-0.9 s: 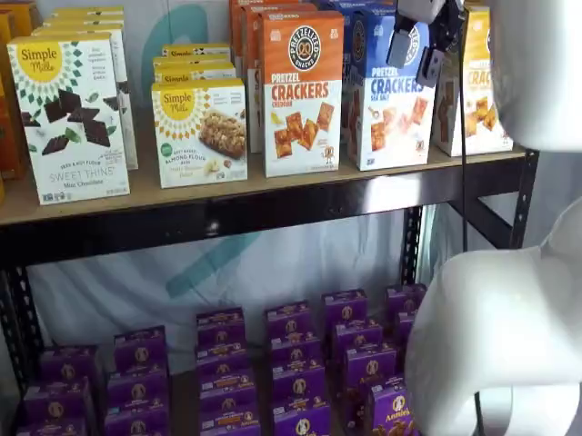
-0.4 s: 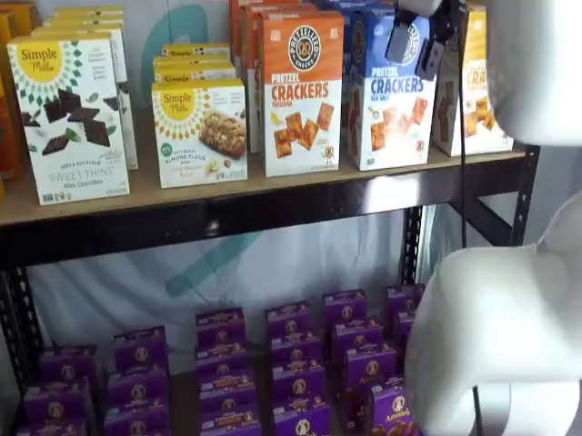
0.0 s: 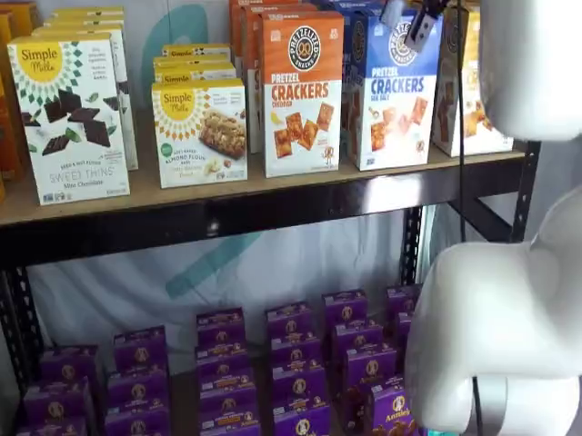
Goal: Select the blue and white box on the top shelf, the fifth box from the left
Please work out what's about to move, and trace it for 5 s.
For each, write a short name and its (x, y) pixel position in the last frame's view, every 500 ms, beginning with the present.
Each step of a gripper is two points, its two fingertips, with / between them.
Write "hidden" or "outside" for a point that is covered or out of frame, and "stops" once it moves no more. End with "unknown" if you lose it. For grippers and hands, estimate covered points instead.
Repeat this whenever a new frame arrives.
blue and white pretzel crackers box: (394, 88) (394, 88) (394, 88) (394, 88) (394, 88) (394, 88) (395, 89) (396, 89) (397, 92) (406, 105) (417, 123)
robot gripper: (387, 25)/(413, 49) (374, 0)/(397, 20) (378, 3)/(398, 27) (386, 15)/(406, 39) (389, 23)/(410, 48) (391, 27)/(411, 52) (395, 38)/(407, 54) (395, 42)/(406, 56) (397, 45)/(408, 59) (405, 55)/(417, 70) (416, 71)/(429, 87)

